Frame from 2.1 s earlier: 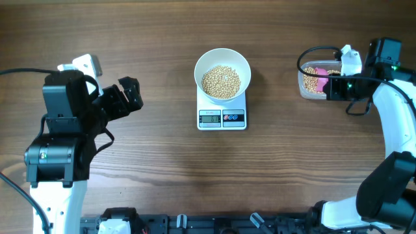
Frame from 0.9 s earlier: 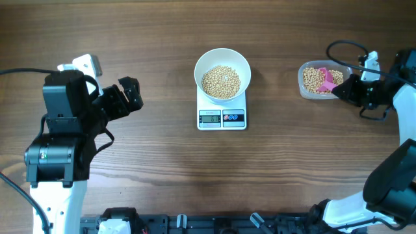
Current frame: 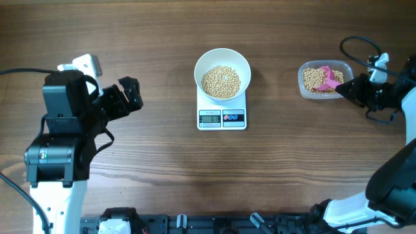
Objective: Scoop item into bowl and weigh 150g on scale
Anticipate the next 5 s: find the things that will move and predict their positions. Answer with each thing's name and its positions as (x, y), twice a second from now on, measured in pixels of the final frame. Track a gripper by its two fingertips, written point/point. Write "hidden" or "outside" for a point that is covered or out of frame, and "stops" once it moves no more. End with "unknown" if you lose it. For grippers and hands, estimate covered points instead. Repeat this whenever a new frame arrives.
pink scoop: (329, 79) (335, 79) (337, 77) (333, 72) (301, 60) (250, 58) (233, 59) (226, 65) (225, 66) (220, 67) (240, 59)
robot's right gripper: (337, 89)/(337, 89) (349, 91)/(349, 91) (351, 90)/(351, 90) (349, 86)/(349, 86) (317, 73)/(317, 73) (267, 69)/(267, 69) (249, 64)/(249, 64) (238, 68)/(238, 68) (233, 70)/(233, 70) (229, 71)/(230, 71) (244, 50)/(244, 50)

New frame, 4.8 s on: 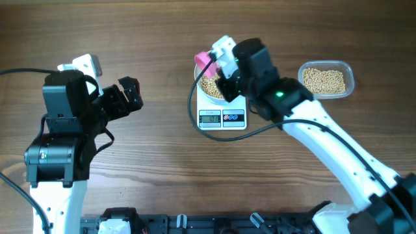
pink scoop: (208, 65) (288, 50) (325, 60) (336, 78) (335, 77) (334, 77) (328, 78) (325, 79) (322, 78) (325, 78) (331, 78)
robot's right gripper: (220, 70)/(220, 70) (305, 44)/(306, 44) (346, 75)/(346, 75) (347, 77)/(347, 77) (348, 75)/(348, 75) (339, 79)/(340, 79) (328, 81)/(328, 81) (326, 81)/(326, 81) (325, 80)/(325, 80) (330, 81)/(330, 81) (344, 82)/(344, 82)

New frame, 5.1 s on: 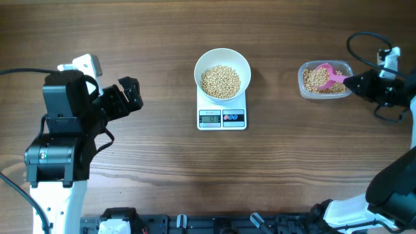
pink scoop: (332, 77) (346, 73) (343, 62) (299, 58) (255, 53) (227, 52) (226, 56) (226, 59) (229, 62) stops
robot's right gripper: (345, 82)/(346, 82) (367, 83)/(367, 83) (365, 76)/(365, 76) (308, 64)/(308, 64) (267, 51)/(267, 51) (244, 56)/(244, 56) (244, 56)/(244, 56) (238, 64)/(238, 64) stops

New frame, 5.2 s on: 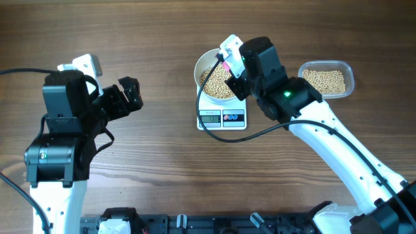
pink scoop: (229, 66) (224, 60) (247, 58) (298, 64) (327, 72) (330, 83) (334, 83) (329, 82) (325, 81) (324, 80) (328, 78)
robot's right gripper: (235, 66)/(235, 66) (233, 59)/(233, 58) (256, 44)/(257, 44) (329, 57)/(329, 57) (331, 71)/(331, 71) (331, 74)/(332, 74) (334, 74)/(335, 74) (329, 74)/(329, 74) (321, 76)/(321, 76) (332, 79)/(332, 79) (341, 81)/(341, 81)

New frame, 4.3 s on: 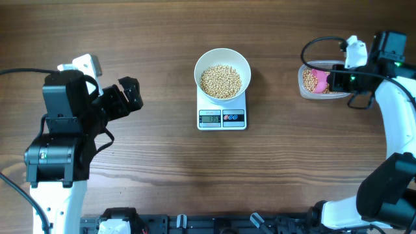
pink scoop: (322, 81) (327, 79) (331, 77) (331, 74) (316, 56) (258, 50) (238, 48) (228, 51) (228, 60) (230, 56) (227, 56)
robot's right gripper: (329, 79)/(329, 79) (337, 81)/(338, 81) (347, 79)/(348, 80) (353, 82)/(353, 82) (347, 65)/(347, 65) (277, 52)/(277, 52) (252, 47)/(252, 47) (246, 53)/(247, 52) (240, 62)/(241, 62) (247, 57)/(247, 57) (239, 60)/(239, 60)

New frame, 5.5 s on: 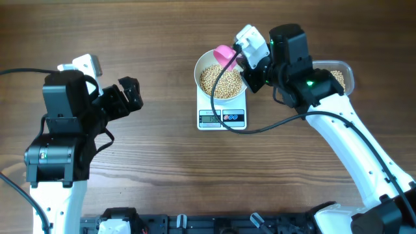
pink scoop: (227, 57) (228, 64) (226, 61) (231, 65) (228, 69) (223, 74) (218, 79) (219, 71) (226, 61) (229, 59) (229, 58)
robot's right gripper: (239, 60)/(239, 60) (240, 65)/(240, 65) (236, 58)/(236, 58) (243, 66)/(243, 66) (242, 70)/(242, 70) (235, 71)/(236, 70) (228, 79)/(228, 79) (230, 70)/(230, 70) (236, 61)/(236, 61) (243, 58)/(243, 58) (243, 58)/(243, 58)

